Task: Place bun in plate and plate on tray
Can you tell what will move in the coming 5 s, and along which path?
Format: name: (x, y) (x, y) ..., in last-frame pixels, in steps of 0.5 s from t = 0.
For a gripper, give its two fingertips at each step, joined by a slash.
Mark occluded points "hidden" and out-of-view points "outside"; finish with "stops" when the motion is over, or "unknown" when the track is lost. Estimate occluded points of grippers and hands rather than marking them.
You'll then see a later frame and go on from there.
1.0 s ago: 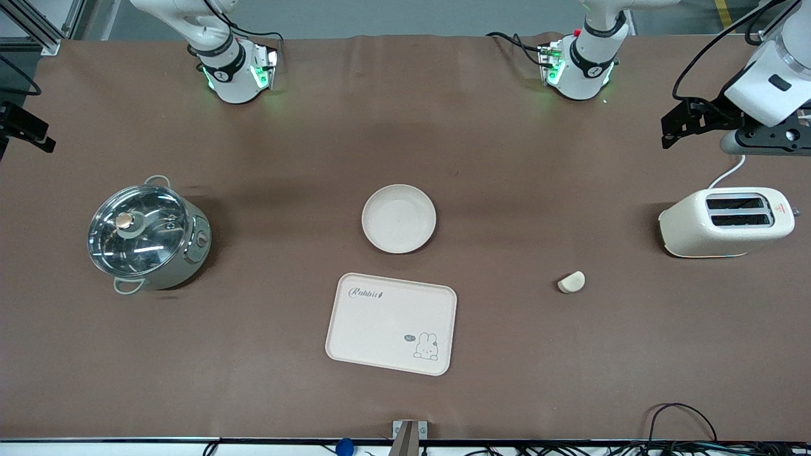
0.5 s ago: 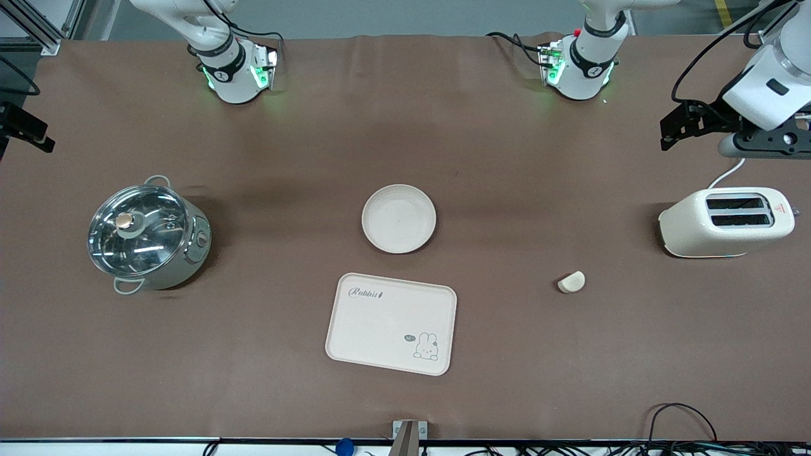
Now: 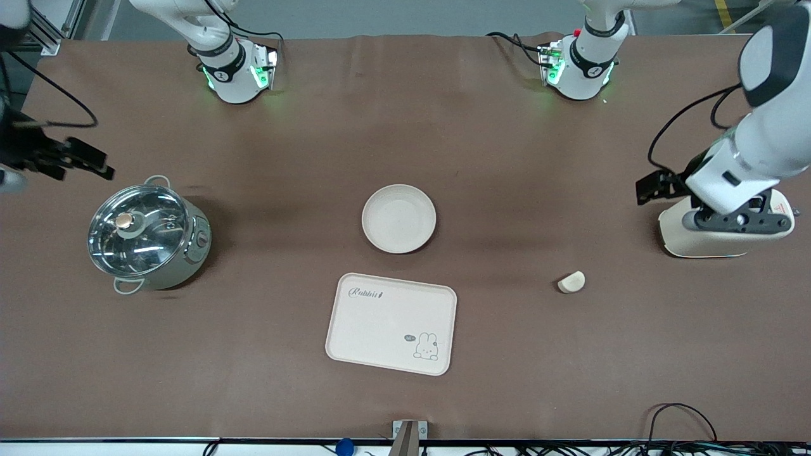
small white bun: (572, 282) (572, 282) (572, 282) (572, 282) (572, 282) hidden hidden hidden hidden (407, 218) (411, 228)
robot's left gripper: (640, 202)/(689, 204) (608, 251)/(651, 252) (572, 270)/(609, 266) (558, 282)/(590, 276) (561, 281)/(579, 277) (526, 275)/(543, 270) (451, 242)/(468, 235) (410, 223)/(427, 213) (391, 217)/(416, 201) (414, 245)/(443, 225) (539, 269)/(580, 253)
robot's right gripper: (69, 177)/(114, 177) (188, 210)/(224, 214) (259, 212)/(291, 216) (306, 201)/(336, 206) (321, 196)/(350, 201) (343, 213)/(372, 220) (348, 215)/(374, 221) (354, 215)/(371, 219) (356, 216)/(368, 219) (365, 217)/(367, 217) (366, 222)/(368, 223)

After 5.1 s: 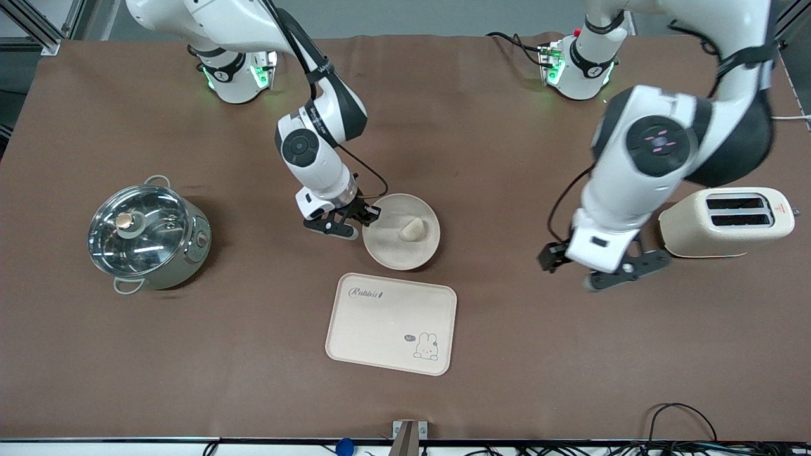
small white bun: (412, 229) (406, 269) (385, 330) (392, 328) (401, 322) stops
round cream plate: (402, 232) (395, 270) (373, 330) (380, 328) (389, 324) stops
robot's left gripper: (552, 268)/(595, 253) (615, 233)/(666, 225) (675, 186)/(731, 182) (679, 167)/(734, 166) (678, 158)/(734, 160) (679, 156)/(735, 158) (679, 156)/(735, 158) (679, 156)/(735, 158) (680, 156)/(736, 158) (688, 154)/(746, 157) (688, 154)/(746, 157)
robot's right gripper: (366, 222)/(367, 223) (357, 256)/(359, 257) (339, 314)/(340, 315) (350, 317)/(351, 318) (358, 306)/(359, 307) (352, 303)/(357, 306) (348, 301)/(364, 308) (317, 300)/(341, 314) (224, 282)/(251, 301) (76, 217)/(120, 227) (2, 177)/(55, 183)

